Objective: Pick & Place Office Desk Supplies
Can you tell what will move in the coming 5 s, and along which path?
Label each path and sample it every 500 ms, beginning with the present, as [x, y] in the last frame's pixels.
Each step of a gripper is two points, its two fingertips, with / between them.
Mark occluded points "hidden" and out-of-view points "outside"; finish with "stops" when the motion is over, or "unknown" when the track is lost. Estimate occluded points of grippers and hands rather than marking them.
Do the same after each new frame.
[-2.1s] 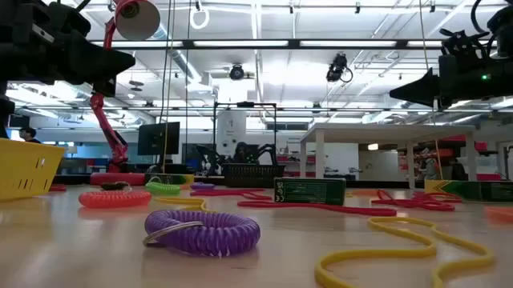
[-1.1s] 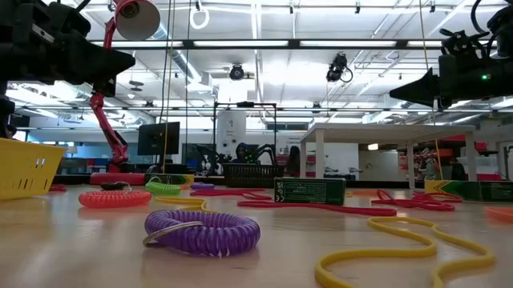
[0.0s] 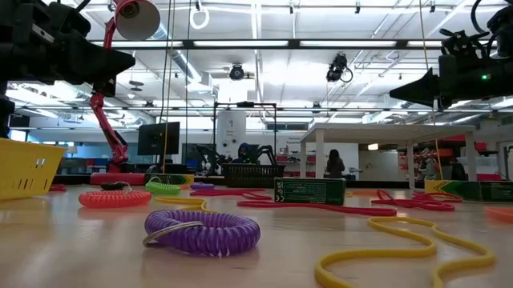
robot's left gripper: [134, 63]/[132, 60] [134, 61]/[132, 58] [128, 35]/[124, 32] [135, 47]/[133, 44] [149, 84]/[149, 84] stops
robot's right gripper: [390, 95]/[390, 95] [390, 95]/[390, 95] [391, 64]/[391, 64] [388, 65]/[388, 65] [388, 85]/[388, 85] [463, 86]/[462, 86] outside outside outside [448, 100]/[449, 101] [405, 115]/[406, 116]

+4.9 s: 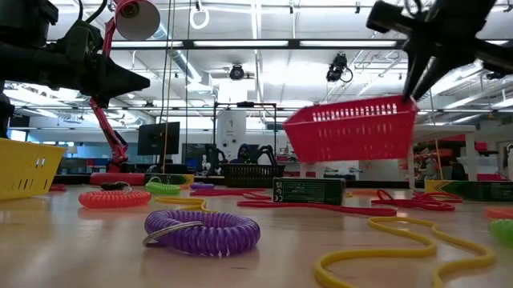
red plastic basket: [353, 130] [343, 153] [358, 172] [365, 172] [372, 172] [378, 163] [377, 119] [377, 75] [377, 106] [373, 113] [372, 113]
robot's right gripper: [406, 106]/[407, 107] [393, 134]/[394, 134] [395, 143]/[411, 149] [413, 131]/[403, 130] [411, 172]/[389, 163] [393, 159]/[391, 158] [385, 31]/[384, 31] [373, 68]/[373, 68] [376, 102]/[376, 102] [372, 111]/[372, 111] [371, 111]/[371, 111]

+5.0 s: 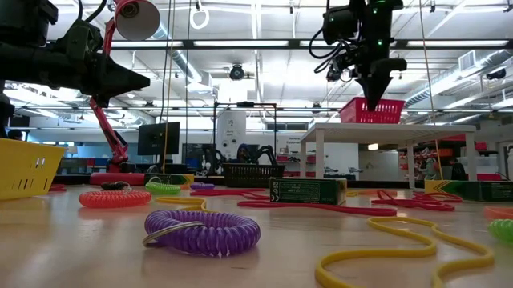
black plastic basket: [252, 176] [252, 176] [252, 176] [252, 176] [252, 176] [252, 176] [252, 176] [252, 176] [254, 174] [282, 132] [346, 98]
robot's right gripper: [371, 111]/[371, 111] [372, 111]/[370, 111] [374, 104]/[370, 102] [334, 84]/[334, 84] [248, 93]/[248, 93] [243, 140]/[245, 139] [244, 159]/[249, 155] [245, 169]/[249, 165] [248, 168]/[249, 167] [239, 103]/[239, 103] [336, 74]/[337, 74]

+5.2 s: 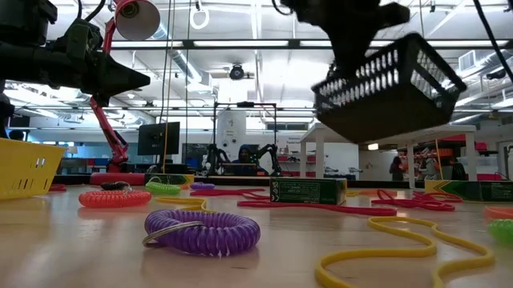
black plastic basket: [389, 94] [416, 152] [405, 174] [402, 177] [402, 177] [402, 177] [402, 177] [403, 174] [399, 150] [371, 64] [385, 47]
robot's right gripper: [351, 82]/[352, 82] [373, 139]/[374, 139] [344, 135]/[358, 137] [355, 121]/[355, 122] [356, 59]/[356, 59] [359, 97]/[352, 103] [426, 121]/[405, 122] [450, 168]/[432, 163] [418, 141]/[416, 141] [380, 23]/[379, 23] [396, 37]/[396, 37]

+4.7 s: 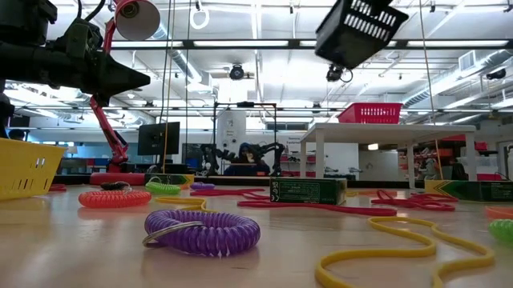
black plastic basket: [359, 30] [402, 58] [433, 88] [432, 107] [426, 113] stops
robot's right gripper: [374, 15]/[374, 15] [417, 54]/[417, 53] [448, 81]/[447, 81] [439, 104]/[439, 104] [433, 108]/[432, 108] [432, 108]/[431, 108] [432, 108]/[430, 108] [431, 108]/[430, 108] [431, 108]/[430, 108] [431, 109]/[427, 107] [430, 107]/[426, 105]

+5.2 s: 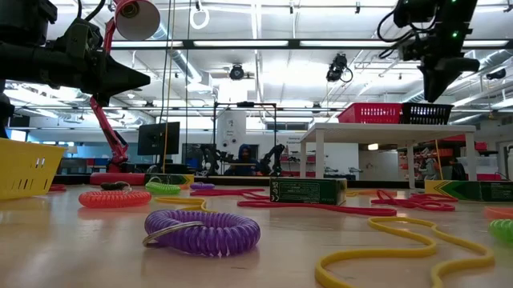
robot's left gripper: [150, 82]/[149, 81] [150, 82]/[149, 81] [150, 82]/[149, 81] [150, 82]/[149, 81] [150, 82]/[149, 81] [150, 82]/[150, 81] [150, 82]/[150, 81] [150, 82]/[150, 81] [150, 82]/[150, 81] [150, 82]/[150, 81] [150, 66]/[150, 65]
robot's right gripper: [432, 103]/[428, 101] [426, 99]/[425, 99] [426, 107]/[426, 107] [431, 100]/[431, 100] [432, 93]/[432, 93] [412, 106]/[412, 106] [407, 116]/[407, 116] [404, 114]/[404, 114] [418, 99]/[418, 98] [356, 62]/[356, 62] [356, 56]/[356, 57]

